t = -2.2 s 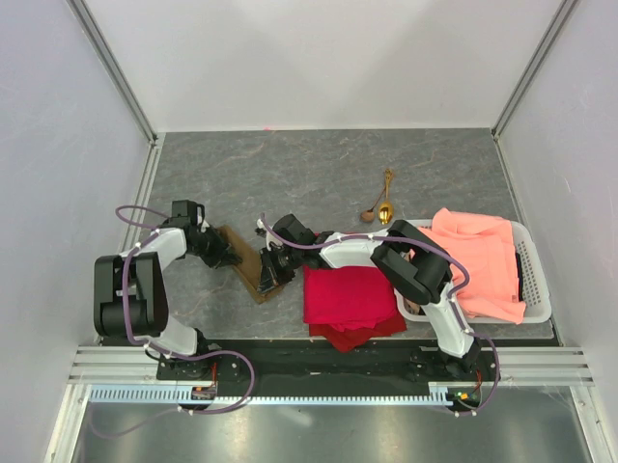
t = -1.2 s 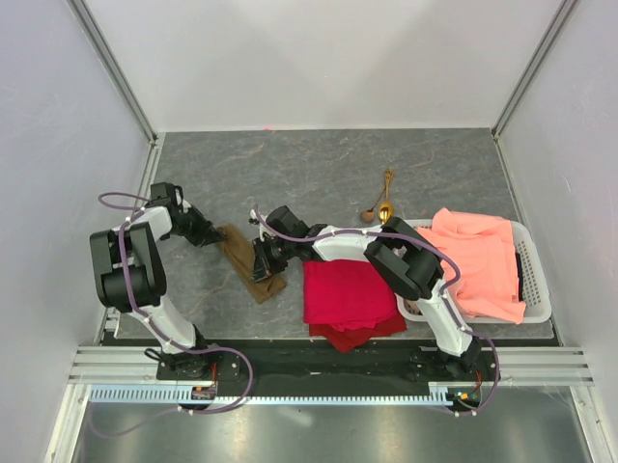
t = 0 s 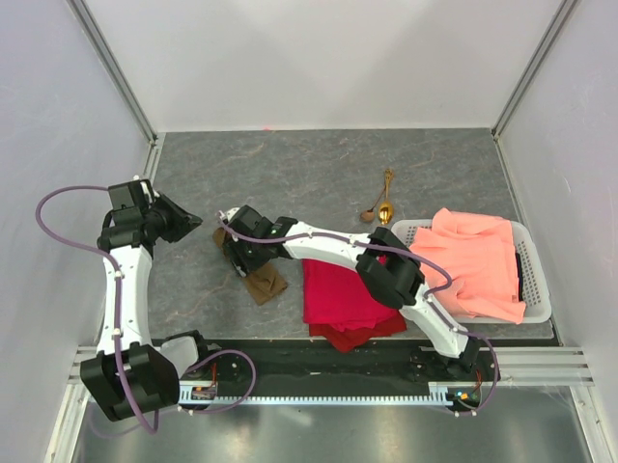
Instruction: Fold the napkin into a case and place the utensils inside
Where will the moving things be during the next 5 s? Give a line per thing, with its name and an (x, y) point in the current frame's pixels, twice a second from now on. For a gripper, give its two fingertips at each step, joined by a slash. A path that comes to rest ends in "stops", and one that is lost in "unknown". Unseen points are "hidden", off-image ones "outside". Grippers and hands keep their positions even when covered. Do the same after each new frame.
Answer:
brown napkin: (250, 265) (251, 269) (247, 271) (245, 272) (231, 284) (249, 266) (256, 263) (261, 257) (262, 246) (261, 237) (254, 236)
robot's left gripper: (199, 220)/(199, 220) (199, 222)/(199, 221) (191, 222)/(191, 221) (186, 222)/(187, 222) (185, 222)/(185, 222) (185, 223)/(186, 222) (216, 231)/(216, 230) (239, 244)/(239, 244) (236, 243)/(236, 243) (234, 244)/(235, 243) (231, 225)/(232, 225)
robot's right gripper: (238, 274)/(251, 265) (234, 285)/(248, 272) (245, 276)/(245, 276) (242, 271)/(242, 271) (228, 279)/(228, 279) (249, 267)/(249, 267) (266, 250)/(274, 251) (268, 264)/(270, 263) (280, 275)/(282, 274) (292, 231)/(300, 227) (280, 254)/(284, 253)

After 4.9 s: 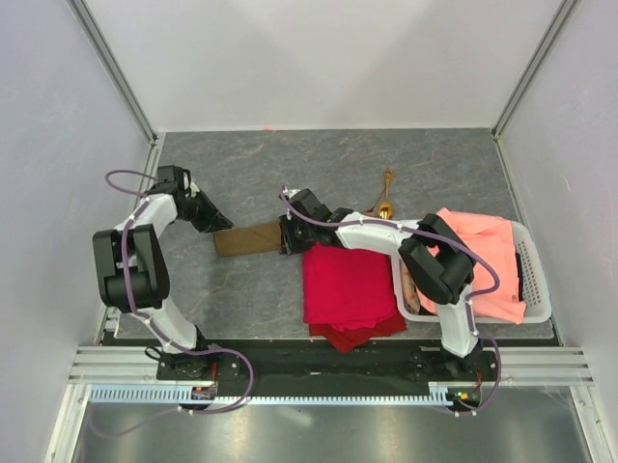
brown napkin: (253, 238) (259, 223) (258, 220) (258, 218) (259, 218) (260, 221) stops
gold spoon: (386, 199) (386, 199) (386, 199) (386, 199) (386, 199) (386, 199) (386, 199) (386, 199) (386, 199) (370, 193) (337, 183)
robot's left gripper: (231, 225)/(232, 224) (230, 208)/(232, 207) (246, 228)/(247, 227) (240, 235)/(240, 235) (242, 245)/(242, 245) (251, 251)/(252, 250) (243, 235)/(245, 234) (257, 233)/(262, 229) (270, 244)/(275, 241) (277, 247)/(285, 244) (306, 229)/(313, 224)
robot's right gripper: (282, 252)/(286, 251) (288, 227)/(291, 227) (301, 208)/(310, 208) (274, 214)/(281, 214) (268, 211)/(273, 212) (286, 202)/(295, 203) (335, 199)/(350, 200) (374, 189)/(391, 190) (384, 195)/(394, 195) (385, 191)/(385, 191) (332, 150)/(332, 150)

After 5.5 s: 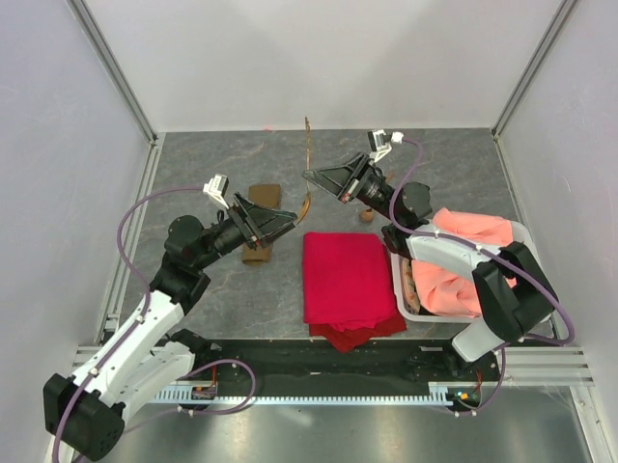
gold spoon: (307, 174) (298, 186) (298, 185) (307, 183) (303, 208) (289, 231) (286, 236) (280, 210) (268, 197) (261, 201) (257, 208)
robot's left gripper: (293, 222)/(296, 215) (297, 221)/(296, 213) (298, 224)/(296, 220) (299, 223)/(299, 223) (273, 225)/(273, 225) (259, 238)/(259, 238) (251, 229)/(254, 232) (235, 219)/(253, 225) (271, 234)/(279, 242) (280, 237)/(280, 237) (265, 242)/(265, 242)
robot's right gripper: (304, 175)/(304, 175) (294, 187)/(294, 187) (298, 188)/(298, 188) (296, 187)/(296, 187) (314, 198)/(333, 187) (309, 224)/(322, 208) (283, 245)/(283, 245) (277, 214)/(277, 214) (252, 198)/(252, 198) (243, 198)/(245, 199) (229, 181)/(253, 178)

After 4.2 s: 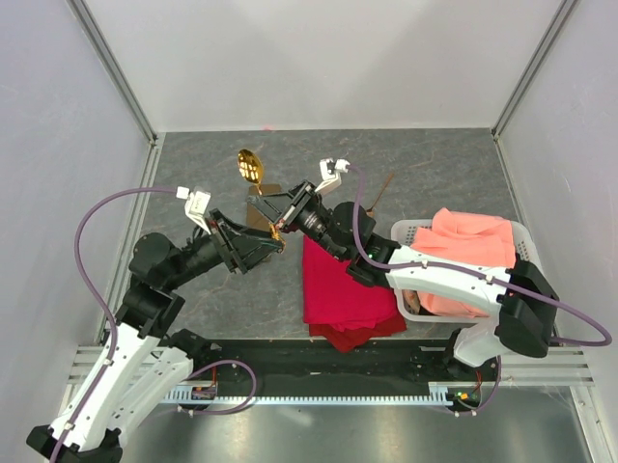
gold spoon: (262, 197) (261, 204) (255, 210) (252, 209) (258, 197) (264, 184) (263, 183) (262, 186) (262, 189) (262, 193) (260, 199)
robot's left gripper: (276, 234)/(282, 241) (279, 243)/(279, 243) (262, 245)/(262, 245) (258, 244)/(258, 244) (242, 235)/(253, 234) (241, 238)/(241, 238) (253, 242)/(253, 242) (255, 253)/(255, 253) stops
robot's right gripper: (249, 198)/(249, 198) (230, 191)/(245, 193) (236, 191)/(252, 189) (246, 205)/(251, 204) (250, 201)/(250, 201) (269, 176)/(269, 176) (259, 177)/(259, 177) (259, 182)/(259, 182) (260, 192)/(260, 192) (258, 202)/(258, 202) (257, 209)/(257, 209)

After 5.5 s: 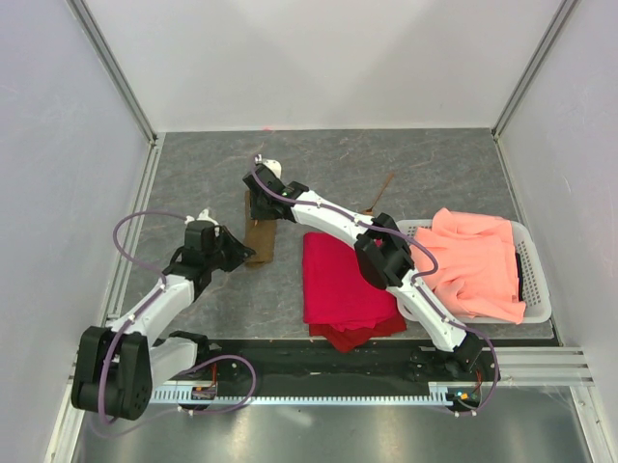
thin copper spoon: (378, 200) (378, 200) (378, 200) (378, 200) (378, 200) (378, 200) (378, 200) (375, 197) (348, 203) (323, 214) (321, 227)
robot's left gripper: (254, 251)/(254, 251) (254, 266)/(254, 266) (256, 266)/(256, 266) (258, 265)/(258, 265) (258, 265)/(258, 265) (254, 255)/(256, 253) (267, 247)/(271, 243) (268, 244)/(273, 240) (246, 221)/(253, 214) (252, 216)/(259, 210) (294, 252)/(300, 252)
robot's right gripper: (252, 215)/(259, 215) (253, 215)/(258, 215) (257, 217)/(257, 217) (258, 219)/(258, 219) (251, 221)/(259, 223) (275, 180)/(299, 181) (373, 197)/(387, 201) (369, 202)/(377, 203) (352, 210)/(352, 210) (334, 235)/(334, 235) (334, 250)/(334, 250)

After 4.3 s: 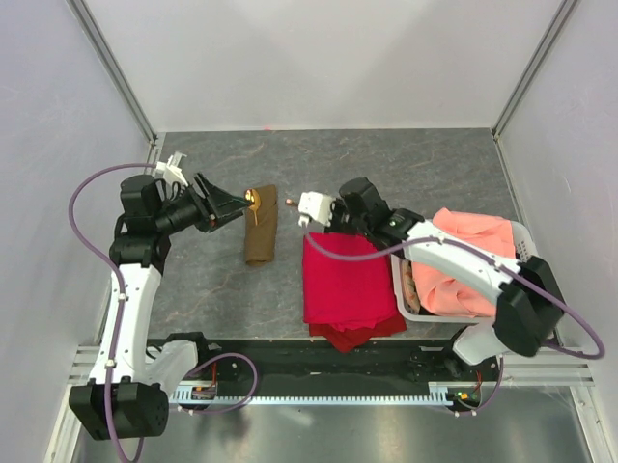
thin copper spoon: (323, 209) (321, 223) (319, 236) (312, 238) (290, 207) (279, 194) (270, 189) (265, 182) (261, 180) stops
robot's left gripper: (242, 211)/(250, 202) (282, 241)/(290, 240) (304, 265)/(308, 266) (295, 247)/(295, 247) (278, 229)/(278, 229) (276, 228)/(276, 228) (268, 227)/(275, 225) (252, 247)/(252, 247) (259, 264)/(259, 264) (261, 267)/(261, 267) (262, 269)/(262, 269)
robot's right gripper: (333, 215)/(333, 215) (334, 244)/(334, 244) (332, 250)/(332, 250) (316, 249)/(324, 214) (297, 189)/(312, 190) (280, 196)/(285, 198) (272, 193)/(272, 193) (267, 174)/(267, 174) (258, 174)/(258, 174) stops

